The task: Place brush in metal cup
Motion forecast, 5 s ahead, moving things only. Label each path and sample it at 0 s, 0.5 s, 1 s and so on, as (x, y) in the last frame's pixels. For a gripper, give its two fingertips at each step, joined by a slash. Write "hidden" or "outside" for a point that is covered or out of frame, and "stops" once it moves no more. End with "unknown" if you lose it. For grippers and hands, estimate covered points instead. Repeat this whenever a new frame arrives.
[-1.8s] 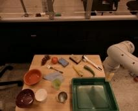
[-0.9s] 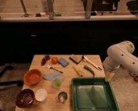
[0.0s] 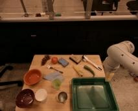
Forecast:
robot's right gripper: (106, 80)/(102, 65) (106, 81)/(102, 65) (107, 80)/(103, 65) (101, 74)/(103, 61) (96, 72)/(103, 60) (96, 72)/(104, 61) (94, 75)/(103, 65) (89, 75)/(97, 65) (87, 70)/(95, 61) (85, 67)/(94, 60) (84, 65)/(93, 58)

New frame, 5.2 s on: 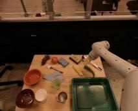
robot's right gripper: (84, 64)/(93, 57) (85, 63)/(94, 57) (88, 64)/(97, 58) (88, 65)/(96, 59) (88, 66)/(96, 59) (89, 66)/(97, 60) (90, 65)/(94, 62) (92, 64)/(92, 63) (92, 63)/(92, 62) (92, 62)/(93, 61) (93, 63)/(94, 62)

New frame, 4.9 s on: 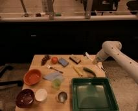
white dish brush: (94, 62) (94, 63) (93, 65) (93, 67) (92, 70) (89, 76) (84, 85) (78, 91) (78, 91) (75, 93) (69, 96)
robot's right gripper: (93, 63)/(94, 62) (93, 63)/(93, 63) (92, 67)/(93, 67) (93, 68)/(93, 67) (91, 71)/(91, 70) (89, 76)/(89, 75) (83, 85)/(84, 85) (77, 92)/(77, 91) (77, 92)/(77, 91) (75, 94)/(76, 93) (70, 97)/(70, 96)

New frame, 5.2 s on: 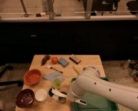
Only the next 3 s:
white dish brush: (67, 97) (61, 99) (57, 99) (56, 96) (57, 95) stops
robot's right gripper: (67, 98)/(67, 97) (61, 101)/(61, 99) (57, 100)/(57, 99) (56, 96)/(56, 95) (57, 96)/(57, 95) stops

